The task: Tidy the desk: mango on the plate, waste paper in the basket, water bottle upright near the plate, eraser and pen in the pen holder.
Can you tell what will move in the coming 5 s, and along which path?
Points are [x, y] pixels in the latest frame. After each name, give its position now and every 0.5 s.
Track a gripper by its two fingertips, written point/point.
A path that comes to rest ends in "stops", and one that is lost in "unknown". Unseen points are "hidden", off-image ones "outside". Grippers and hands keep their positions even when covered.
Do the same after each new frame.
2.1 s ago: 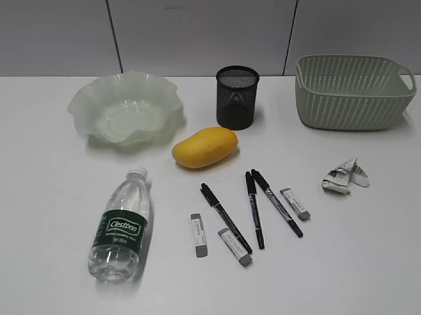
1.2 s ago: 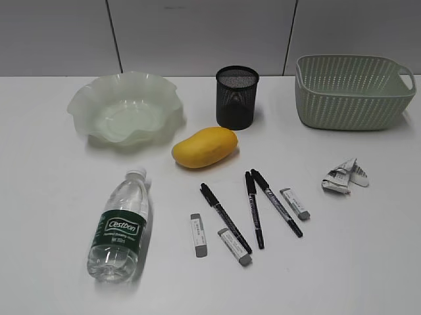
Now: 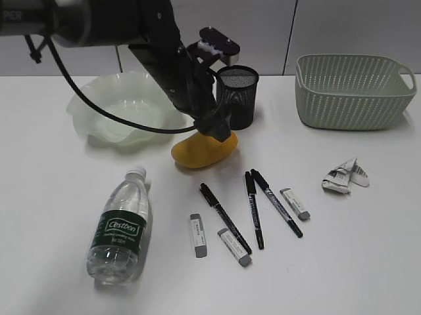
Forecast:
yellow mango: [205, 147] [178, 131] [152, 115] [134, 105] [147, 119] [143, 116] [135, 105] [138, 117] stops
pale green wavy plate: [125, 108] [125, 108] [125, 108] [127, 108] [134, 110] stops
crumpled waste paper: [345, 177] [345, 177] [345, 177] [345, 177] [345, 177] [345, 177] [345, 177] [345, 177] [345, 177] [350, 174] [356, 172]
robot's left gripper: [202, 115]/[223, 135] [198, 143]/[216, 163] [172, 70]/[195, 84] [127, 105]/[150, 114] [140, 121]/[162, 128] [135, 112]/[158, 121] [113, 63]/[140, 74] [75, 40]/[99, 48] outside outside outside
robot's right gripper: outside outside outside outside outside outside outside outside outside outside [395, 143]/outside

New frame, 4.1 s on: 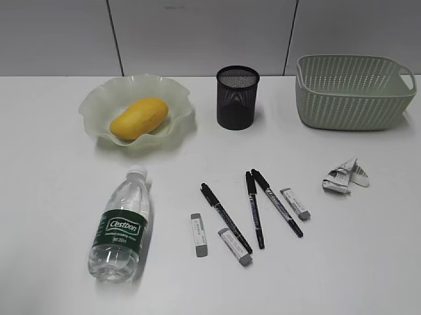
crumpled waste paper: [345, 177] [351, 174] [357, 171] [363, 169] [370, 166] [375, 164] [366, 166] [357, 169] hidden hidden hidden
robot's right gripper: outside outside [377, 144]/[409, 139] [345, 174]/[358, 173] [388, 56]/[389, 56] [352, 44]/[385, 36] [362, 165]/[394, 158] [367, 208]/[376, 206] [383, 21]/[387, 21] [369, 36]/[399, 34] outside

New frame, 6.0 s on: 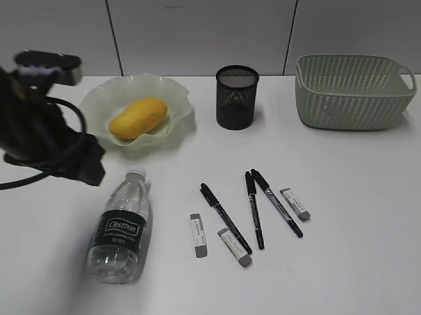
water bottle with green label: [120, 227] [119, 228] [98, 182] [94, 145] [106, 148] [108, 157] [106, 160] [104, 162] stops
robot's left gripper: [66, 171]/[99, 179] [109, 198]/[146, 200] [105, 133]/[131, 138] [83, 106]/[106, 113] [102, 120]/[123, 128] [96, 143]/[124, 156] [66, 83]/[98, 92] outside stops
robot's right gripper: outside outside outside outside outside outside outside outside outside [418, 175]/outside [270, 183]/[286, 178]

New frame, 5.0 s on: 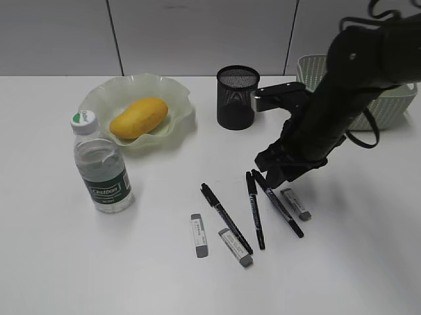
black marker pen: [276, 203] [276, 203] [272, 130] [254, 35] [238, 69] [243, 90] stops
black marker pen: [226, 218] [226, 218] [226, 218] [226, 218] [226, 218] [226, 218] [226, 218] [226, 218] [226, 218] [226, 218] [228, 205]
robot's left gripper: outside outside outside outside outside outside outside outside [205, 154]/[235, 159] [199, 196]/[229, 191] [210, 198]/[220, 196]
robot's right gripper: [272, 181]/[288, 176] [259, 185]/[274, 179] [251, 118]/[258, 115] [248, 18]/[255, 17] [228, 57]/[248, 52] [324, 93]/[357, 81] outside stops

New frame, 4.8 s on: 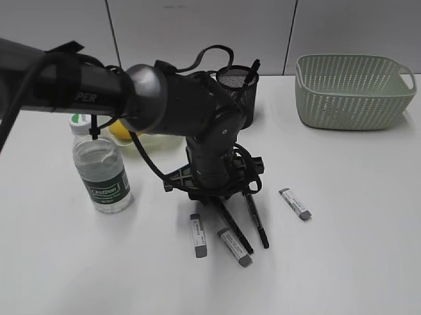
black marker pen: [228, 219] [229, 177] [223, 84] [226, 42] [237, 61] [242, 75] [241, 85] [241, 90] stops
grey and white eraser: [235, 247] [216, 254] [207, 257] stops
robot's left gripper: [207, 199]/[225, 195] [229, 184]/[236, 182] [239, 7]/[246, 8] outside [242, 4]/[248, 3] [245, 32]/[251, 32] [257, 19]/[279, 19] [331, 44]/[336, 41] [253, 61]/[255, 61] [42, 40]/[45, 41] outside

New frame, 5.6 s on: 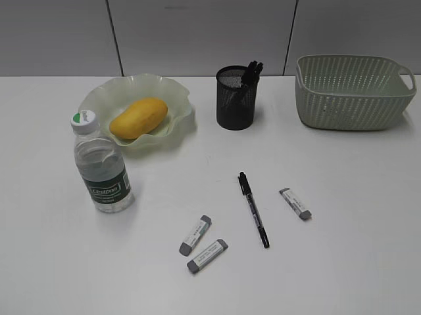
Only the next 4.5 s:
black marker pen: [254, 209] [254, 209] [254, 209] [254, 209] [254, 209] [254, 209] [256, 196] [256, 129] [249, 48] [242, 73]
robot's right gripper: outside outside outside outside [395, 170]/[416, 165] [243, 161]/[268, 154] [239, 189]/[259, 183] outside [245, 16]/[252, 14] [249, 21]/[280, 13]

